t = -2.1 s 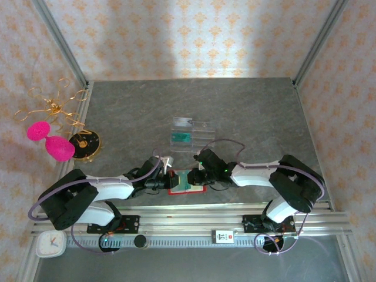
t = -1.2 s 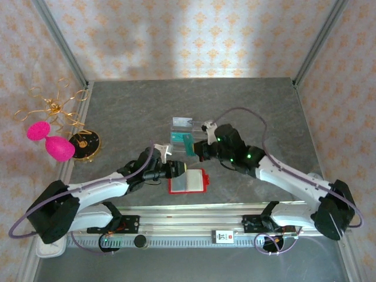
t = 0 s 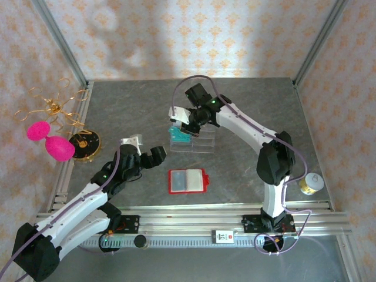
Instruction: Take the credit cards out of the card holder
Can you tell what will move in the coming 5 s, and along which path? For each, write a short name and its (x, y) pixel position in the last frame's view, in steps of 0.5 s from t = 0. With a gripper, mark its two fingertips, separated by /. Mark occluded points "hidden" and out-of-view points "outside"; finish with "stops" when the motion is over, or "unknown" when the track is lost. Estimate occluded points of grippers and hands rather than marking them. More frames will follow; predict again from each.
blue credit card: hidden hidden hidden hidden hidden hidden hidden (174, 182) (175, 186) (178, 190) (178, 190)
robot's left gripper: (146, 154)/(163, 149) (145, 156)/(162, 151) (146, 156)/(163, 151) (148, 153)/(164, 148) (145, 159)/(155, 152) (149, 161)/(158, 156) (154, 167)/(159, 164) (168, 177)/(168, 177) (181, 178)/(183, 178) (184, 171)/(188, 171) (168, 179)/(175, 179)
robot's right gripper: (182, 130)/(182, 130) (184, 132)/(184, 132) (183, 138)/(183, 134) (171, 128)/(174, 122) (175, 163)/(183, 157) (173, 184)/(182, 177) (179, 180)/(179, 180) (177, 178)/(177, 178) (187, 168)/(194, 166) (191, 169)/(196, 168) (182, 183)/(186, 180)

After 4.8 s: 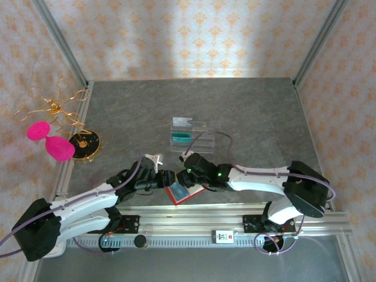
blue credit card: (179, 190) (177, 189) (179, 189) (179, 190) (178, 189) (177, 185) (177, 184) (177, 183) (178, 179) stops
robot's left gripper: (171, 177)/(176, 176) (164, 179)/(172, 177) (168, 181)/(171, 181) (166, 177)/(173, 176) (162, 172)/(169, 172) (162, 177)/(168, 177) (167, 183)/(170, 183) (172, 188)/(173, 188) (171, 177)/(173, 177) stops
robot's right gripper: (179, 176)/(184, 174) (183, 186)/(191, 181) (182, 180)/(190, 178) (179, 179)/(188, 174) (180, 180)/(189, 176) (174, 167)/(184, 167) (184, 162)/(184, 162) (193, 172)/(193, 172) (195, 172)/(199, 171) (179, 174)/(181, 173) (184, 180)/(186, 180)

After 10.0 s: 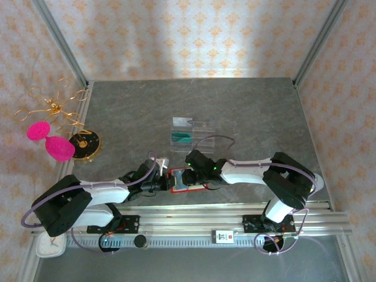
blue credit card: (181, 180) (182, 179) (188, 179) (188, 179) (192, 176) (196, 170) (198, 154) (200, 139) (200, 129) (199, 127) (198, 125)
robot's left gripper: (175, 181)/(175, 181) (176, 180)/(176, 180) (175, 181)/(175, 181) (182, 180)/(182, 180) (183, 180)/(183, 180) (182, 179)/(184, 179) (167, 155)/(178, 153) (154, 156)/(170, 152) (152, 154)/(167, 149) stops
robot's right gripper: (185, 179)/(189, 179) (188, 179)/(188, 179) (195, 179)/(195, 179) (194, 178)/(194, 178) (192, 179)/(193, 179) (200, 169)/(200, 169) (200, 130)/(200, 130) (197, 124)/(197, 124) (203, 128)/(203, 128) (199, 125)/(199, 125) (203, 125)/(203, 125)

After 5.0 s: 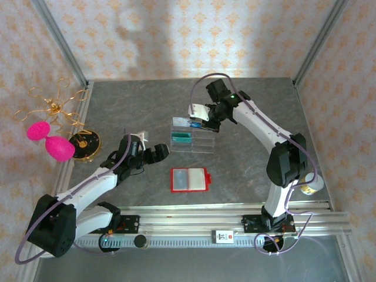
blue credit card: (198, 125) (203, 129) (204, 131) (204, 133) (204, 133) hidden (204, 133) stops
robot's left gripper: (151, 154)/(167, 149) (151, 155)/(167, 149) (151, 154)/(167, 149) (151, 154)/(167, 149) (157, 149)/(169, 144) (157, 159)/(167, 156) (150, 166)/(161, 162) (154, 168)/(162, 166) (155, 168)/(165, 165) (154, 169)/(164, 166) (166, 171)/(168, 171)
robot's right gripper: (203, 125)/(203, 125) (206, 127)/(206, 127) (206, 130)/(206, 129) (203, 130)/(204, 126) (192, 111)/(196, 107) (175, 166)/(180, 163) (174, 179)/(180, 174) (179, 179)/(179, 179) (174, 178)/(180, 174) (180, 179)/(180, 179) (177, 177)/(177, 177)

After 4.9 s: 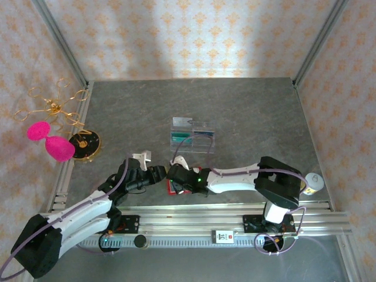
robot's left gripper: (163, 171)/(167, 170) (171, 177)/(171, 177) (185, 180)/(188, 180) (188, 182)/(189, 182) (183, 174)/(185, 174) (168, 182)/(169, 182) (167, 182)/(169, 182) (167, 181)/(170, 181) (165, 181)/(168, 181) (169, 176)/(171, 176) (173, 176)/(174, 175)
robot's right gripper: (178, 178)/(178, 178) (174, 178)/(179, 176) (187, 168)/(193, 167) (191, 173)/(191, 173) (194, 177)/(194, 177) (194, 177)/(196, 177) (174, 180)/(178, 179) (174, 183)/(179, 181) (177, 181)/(182, 179) (178, 175)/(184, 174) (182, 176)/(187, 175)

